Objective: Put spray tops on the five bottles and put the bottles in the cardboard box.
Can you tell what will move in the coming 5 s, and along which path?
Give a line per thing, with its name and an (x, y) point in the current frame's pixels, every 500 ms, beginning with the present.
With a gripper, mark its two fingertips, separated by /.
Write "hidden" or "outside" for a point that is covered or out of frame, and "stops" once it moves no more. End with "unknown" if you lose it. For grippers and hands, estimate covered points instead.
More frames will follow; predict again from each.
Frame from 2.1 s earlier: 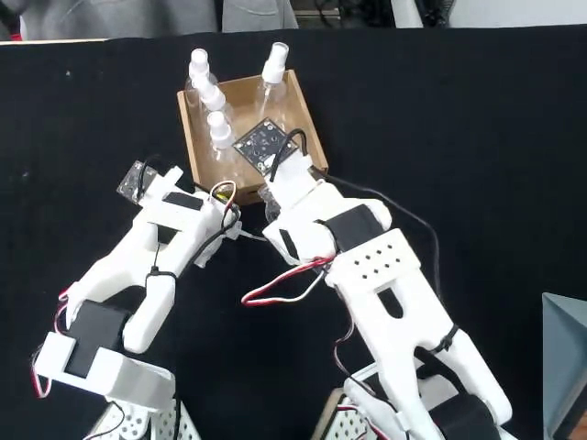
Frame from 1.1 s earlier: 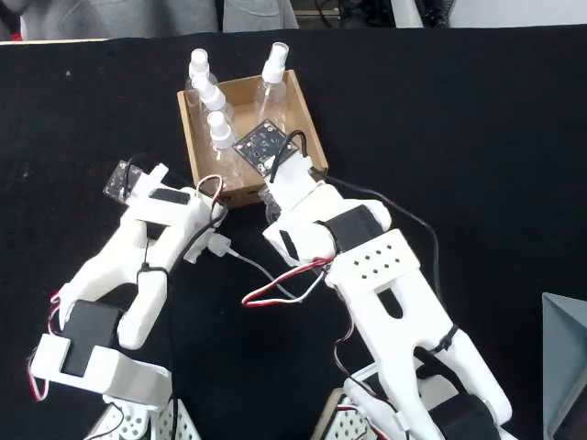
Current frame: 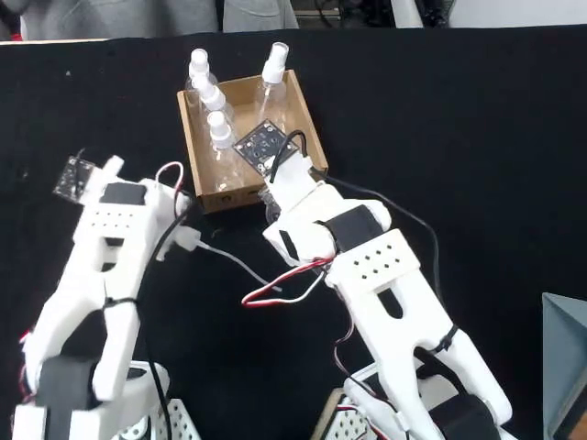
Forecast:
white spray top with tube: (201, 245) (185, 233) (166, 222) (149, 215) (138, 212) (126, 209) (121, 208) (122, 210) (123, 212) (125, 213) (130, 215)
clear plastic bottle: (277, 204) (277, 204) (277, 205) (274, 207) (268, 210) (263, 213) (252, 218) (245, 221) (241, 224) stops
left gripper: (186, 226)/(178, 243) (168, 216)/(161, 233) (143, 203)/(140, 222) (115, 193)/(118, 215) (99, 190)/(105, 211) (83, 187)/(91, 207) (76, 187)/(84, 205) (77, 189)/(85, 208) (78, 191)/(86, 209) (82, 191)/(89, 209) (88, 191)/(95, 210)
right gripper: (267, 218)/(293, 194) (267, 218)/(293, 194) (267, 219)/(293, 195) (263, 220)/(290, 195) (257, 222)/(285, 194) (251, 225)/(279, 193) (240, 230)/(268, 199) (233, 233)/(262, 202) (230, 237)/(256, 204) stops

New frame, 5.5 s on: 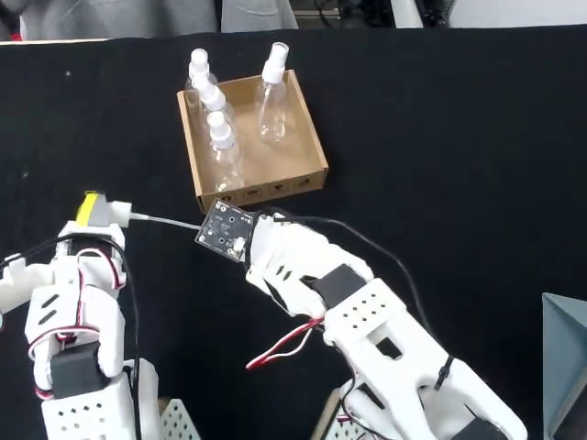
white spray top with tube: (134, 216) (151, 219) (169, 221) (186, 226) (199, 229) (208, 231) (210, 231) (213, 231) (217, 229) (219, 221) (223, 219)
left gripper: (94, 192)/(100, 211) (114, 191)/(118, 210) (134, 190)/(136, 210) (155, 192)/(153, 213) (173, 194)/(167, 208) (185, 195)/(174, 204) (191, 196)/(177, 206) (204, 198)/(182, 211) (216, 200)/(188, 216) (224, 208)/(193, 225) (211, 201)/(182, 220)

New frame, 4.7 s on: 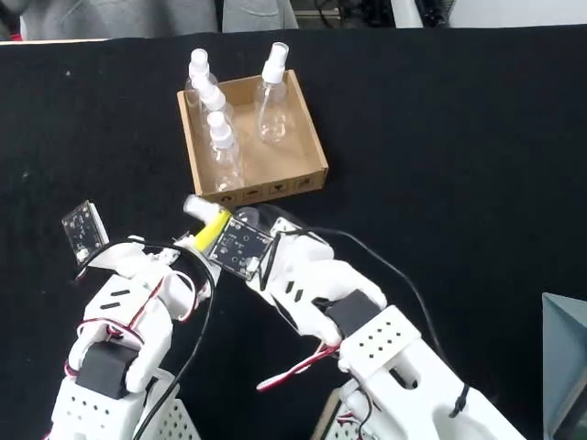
white spray top with tube: (220, 217) (220, 217) (215, 212) (215, 210) (218, 209) (218, 206) (219, 203) (221, 204) (228, 205) stops
left gripper: (227, 211)/(195, 228) (201, 198)/(174, 219) (176, 190)/(154, 218) (174, 184)/(148, 213) (181, 180)/(147, 207) (162, 176)/(132, 207) (115, 170)/(92, 207) (143, 168)/(117, 200) (182, 174)/(152, 197) (183, 171)/(152, 194) (157, 164)/(129, 193)

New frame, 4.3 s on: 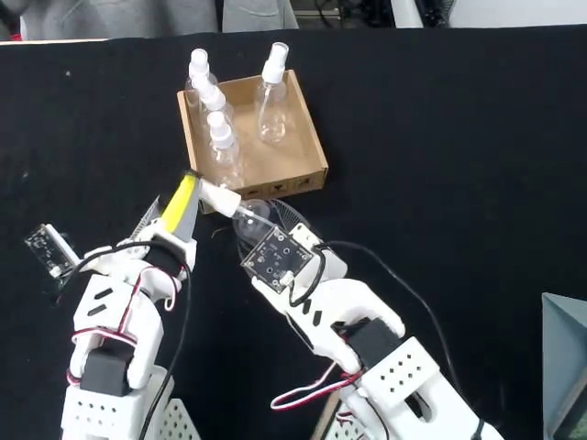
white spray top with tube: (234, 206) (232, 207) (233, 207) (237, 208) (241, 208) (247, 210) (256, 215) (264, 220) (274, 216) (288, 200) (296, 181)
clear plastic bottle: (250, 219) (249, 219) (250, 219) (252, 218) (254, 217) (258, 217) (262, 218) (267, 219) (275, 213) (288, 195) (294, 181)
left gripper: (193, 174)/(160, 194) (167, 167)/(138, 193) (162, 168)/(134, 194) (187, 182)/(158, 198) (212, 197)/(181, 202) (221, 202)/(189, 203) (207, 193)/(174, 200) (194, 185)/(159, 197) (181, 177)/(145, 194) (171, 172)/(135, 189) (163, 163)/(127, 179)
right gripper: (236, 234)/(270, 199) (234, 234)/(267, 199) (233, 233)/(267, 198) (235, 232)/(268, 196) (236, 231)/(270, 195) (238, 230)/(272, 194) (242, 230)/(277, 194) (245, 230)/(282, 195) (252, 222)/(289, 188) (262, 202)/(301, 169) (271, 190)/(311, 158)

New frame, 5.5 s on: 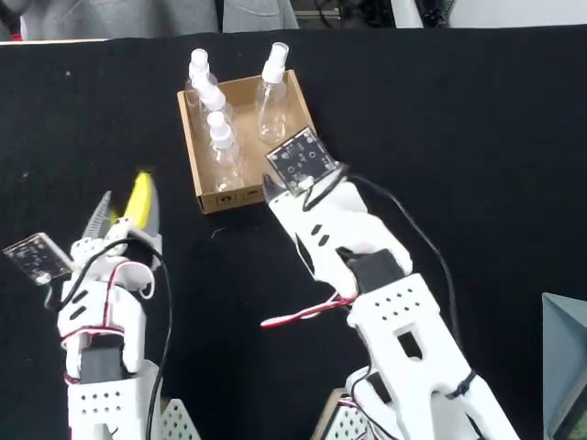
white spray top with tube: (300, 165) (316, 129) (307, 114) (300, 105) (297, 101) (298, 96) (295, 100) (291, 104) stops
clear plastic bottle: (294, 168) (305, 133) (298, 127) (292, 123) (291, 120) (292, 116) (291, 125) (290, 132) stops
right gripper: (265, 175)/(307, 148) (279, 135)/(321, 116) (272, 128)/(314, 112) (266, 126)/(309, 109) (265, 124)/(307, 106) (268, 119)/(309, 103) (266, 131)/(307, 112) (264, 136)/(305, 119) stops

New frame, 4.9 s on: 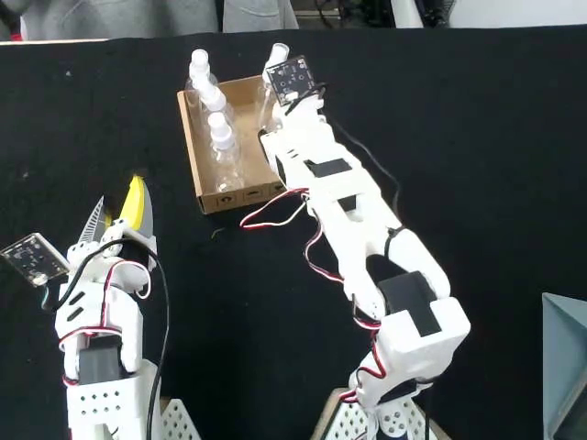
right gripper: (260, 133)/(303, 118) (263, 132)/(304, 119) (265, 131)/(306, 121) (270, 140)/(307, 127) (275, 152)/(308, 134) (277, 154)/(310, 136) (278, 158)/(310, 140) (281, 164)/(310, 147) (287, 164)/(307, 154) (293, 161)/(306, 156) (296, 160)/(309, 155)

